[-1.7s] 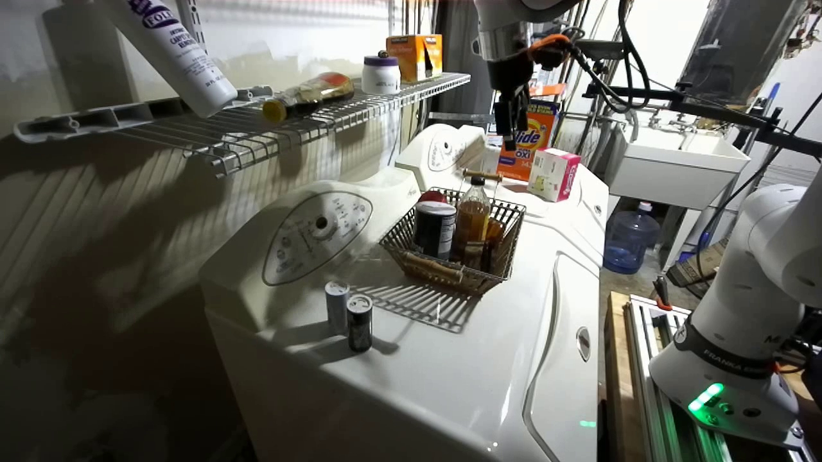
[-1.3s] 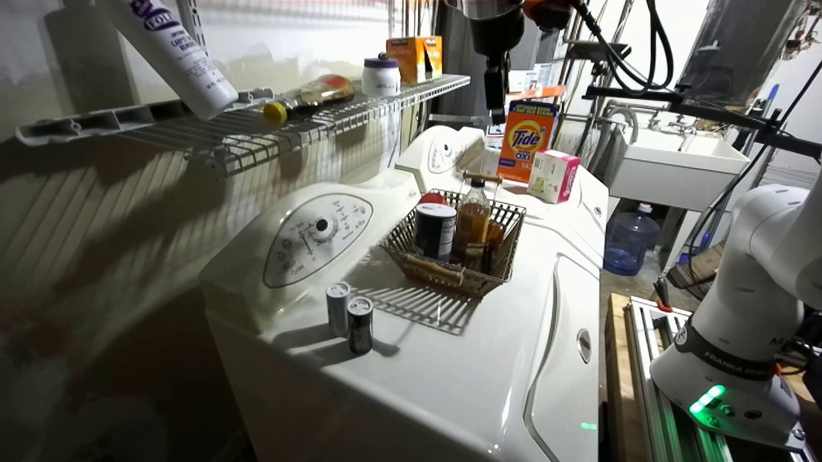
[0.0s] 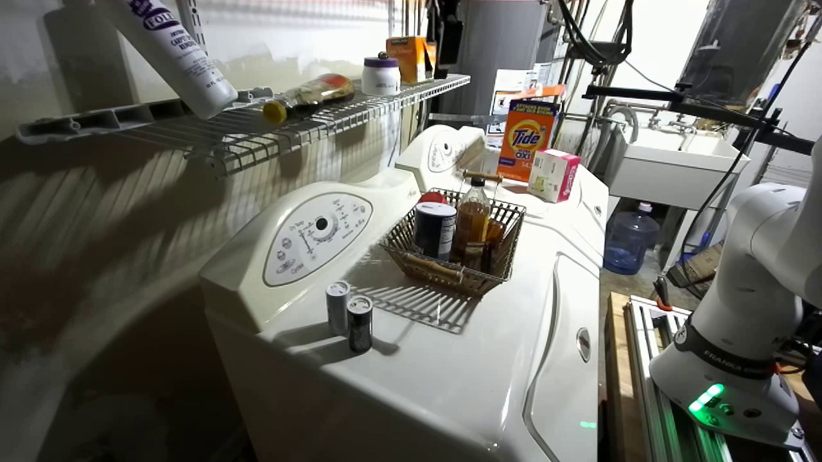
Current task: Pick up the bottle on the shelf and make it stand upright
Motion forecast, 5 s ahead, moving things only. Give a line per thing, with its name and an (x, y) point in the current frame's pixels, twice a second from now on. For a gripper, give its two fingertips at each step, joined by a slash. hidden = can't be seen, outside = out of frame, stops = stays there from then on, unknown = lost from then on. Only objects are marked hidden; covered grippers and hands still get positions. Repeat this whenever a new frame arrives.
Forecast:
gripper: (433, 42)/(440, 77) (373, 34)/(391, 71) (334, 38)/(362, 74) (306, 31)/(336, 72) (289, 61)/(324, 99) (276, 71)/(312, 109) (274, 77)/(311, 110) (268, 89)/(305, 117) (266, 101)/(284, 114) (262, 92)/(277, 107) (265, 69)/(275, 86)

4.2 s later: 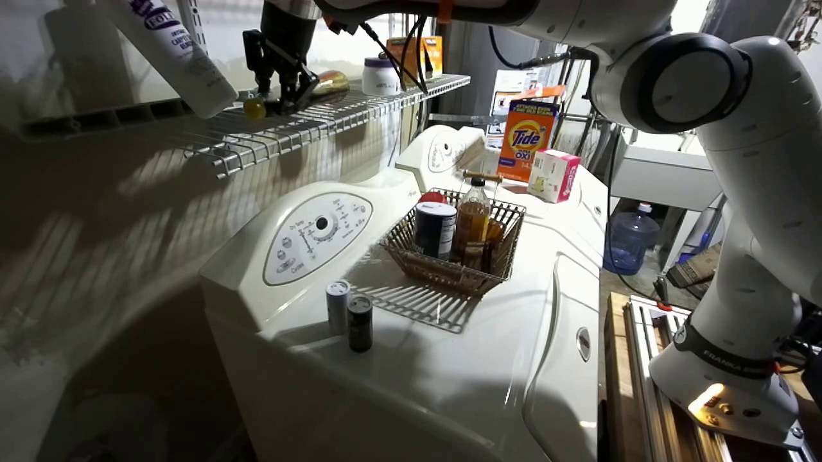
clear bottle with yellow cap and dark liquid: (302, 94) (304, 90) (313, 80) (319, 69) (317, 59) (312, 57) (301, 56) (296, 56) (299, 55) (306, 55) (311, 55)
gripper: (265, 100)/(282, 113) (262, 82)/(275, 98) (269, 62)/(276, 79) (286, 43)/(283, 58) (283, 23)/(275, 37) (285, 13)/(273, 24) (276, 4)/(261, 12) outside/(254, 4) outside/(265, 1) outside outside

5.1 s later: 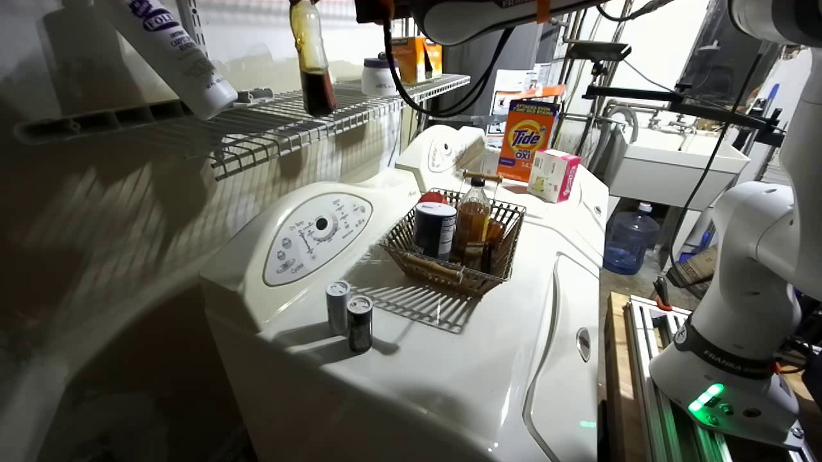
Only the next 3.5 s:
gripper: outside (317, 8)/(293, 8) (342, 57)/(306, 66) (353, 58)/(318, 71) (370, 46)/(339, 64) (384, 26)/(359, 46) (415, 8)/(399, 31) outside/(426, 24)

